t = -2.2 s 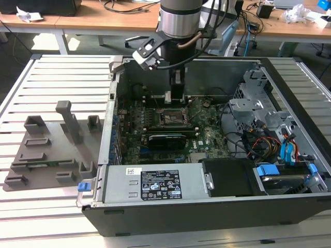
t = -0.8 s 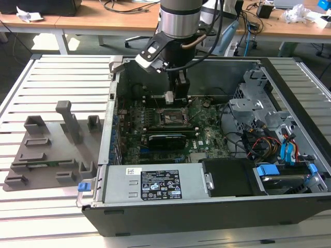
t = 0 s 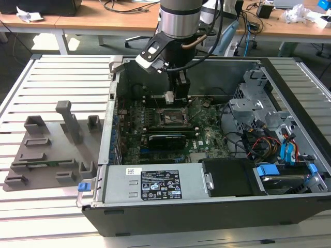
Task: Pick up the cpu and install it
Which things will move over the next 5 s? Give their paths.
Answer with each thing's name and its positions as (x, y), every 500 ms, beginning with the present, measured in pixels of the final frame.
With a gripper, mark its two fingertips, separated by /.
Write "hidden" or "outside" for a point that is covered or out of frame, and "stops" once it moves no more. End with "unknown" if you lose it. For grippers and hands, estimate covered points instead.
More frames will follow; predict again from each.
silver square CPU: (174, 97) (174, 97) (174, 96) (174, 96) (174, 96) (174, 97) (174, 99) (174, 100) (173, 103) (173, 105) (174, 107)
gripper: (176, 111)/(172, 99) (175, 111)/(173, 99) (175, 107)/(173, 96) (175, 107)/(173, 96) (175, 108)/(172, 97) (175, 110)/(172, 99) (175, 111)/(172, 100) (174, 113)/(172, 102) (174, 115)/(172, 104) (174, 117)/(172, 106) (174, 120)/(172, 109)

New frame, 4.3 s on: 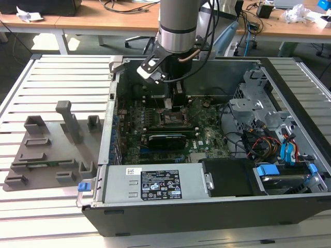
silver square CPU: (173, 104) (173, 106) (174, 109) (174, 112) (173, 114) stops
gripper: (174, 116)/(172, 105) (174, 119)/(172, 108) (174, 121)/(172, 110) (174, 124)/(172, 113) (174, 126)/(172, 115) stops

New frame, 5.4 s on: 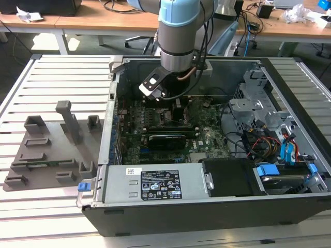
gripper: (174, 127)/(171, 114) (174, 124)/(171, 113) (173, 118)/(172, 114) (173, 111)/(173, 111) (174, 110)/(174, 110) (175, 108)/(175, 108) (176, 101)/(176, 101) (177, 99)/(177, 99) (177, 99)/(177, 99) (178, 99)/(178, 99) (188, 99)/(188, 99)

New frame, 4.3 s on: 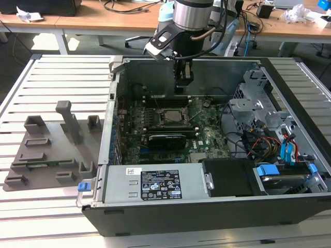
metal CPU socket cover: (193, 109) (193, 109) (193, 109) (193, 109) (193, 109) (193, 109) (192, 109) (189, 107) (184, 108) (176, 113) (173, 115)
gripper: (177, 99)/(177, 99) (185, 99)/(185, 99) (194, 99)/(194, 99) (203, 100)/(203, 100) (206, 105)/(206, 105) (205, 108)/(205, 108) (199, 109)/(199, 109) (195, 109)/(195, 109) (192, 109)/(192, 109) (189, 109)/(189, 109) (186, 109)/(186, 109)

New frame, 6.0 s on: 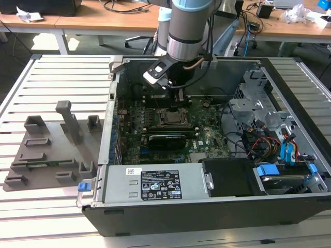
gripper: (171, 116)/(171, 115) (165, 118)/(165, 118) (164, 119)/(164, 119) (172, 119)/(172, 119) (173, 115)/(173, 115) (174, 109)/(174, 109) (175, 103)/(175, 103) stops

